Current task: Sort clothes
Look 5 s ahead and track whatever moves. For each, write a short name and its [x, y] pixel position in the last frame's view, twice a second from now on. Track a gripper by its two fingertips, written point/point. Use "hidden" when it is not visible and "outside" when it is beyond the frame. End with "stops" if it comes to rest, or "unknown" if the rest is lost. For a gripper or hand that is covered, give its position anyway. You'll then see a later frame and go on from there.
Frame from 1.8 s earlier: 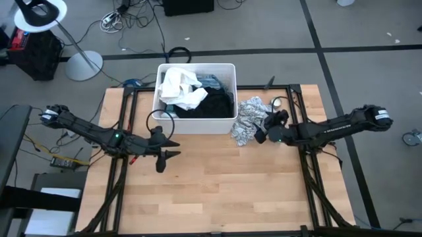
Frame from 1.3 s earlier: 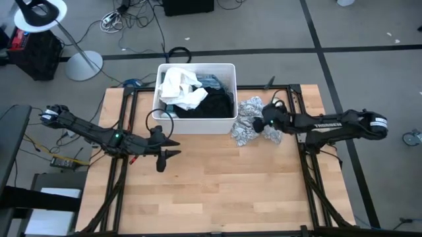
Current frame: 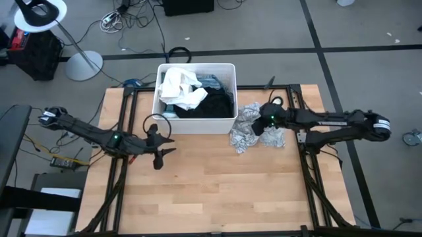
grey striped garment: [255, 128] [248, 113] [238, 87] [219, 74] [207, 75] [208, 81] [210, 92] [211, 99] stops
robot's left gripper: [175, 141]/[176, 149] [173, 139]/[173, 146] [172, 138]/[173, 145] [170, 136]/[171, 143] [166, 135]/[166, 142] stops
robot's right gripper: [256, 119]/[256, 119] [257, 100]/[257, 99] [243, 75]/[244, 75] [219, 59]/[220, 59] [209, 57]/[209, 56] [211, 68]/[211, 68] [209, 94]/[209, 94] [209, 104]/[210, 103] [204, 100]/[207, 94] [209, 97]/[214, 89] [229, 103]/[232, 94]

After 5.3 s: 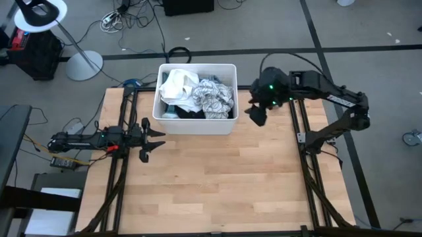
robot's right gripper: [245, 111]/[249, 102] [251, 133]/[253, 124] [251, 143]/[251, 134] [255, 148]/[255, 140] [255, 145]/[255, 137] [256, 144]/[258, 136] [256, 141]/[258, 133] stops

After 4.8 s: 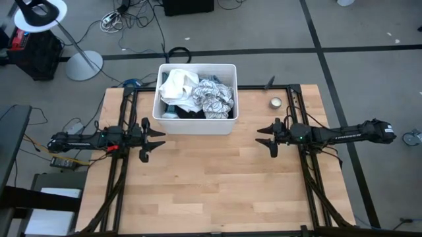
robot's right gripper: [256, 139]/[257, 131] [259, 139]/[260, 131] [264, 136]/[266, 128] [264, 134]/[267, 126] stops

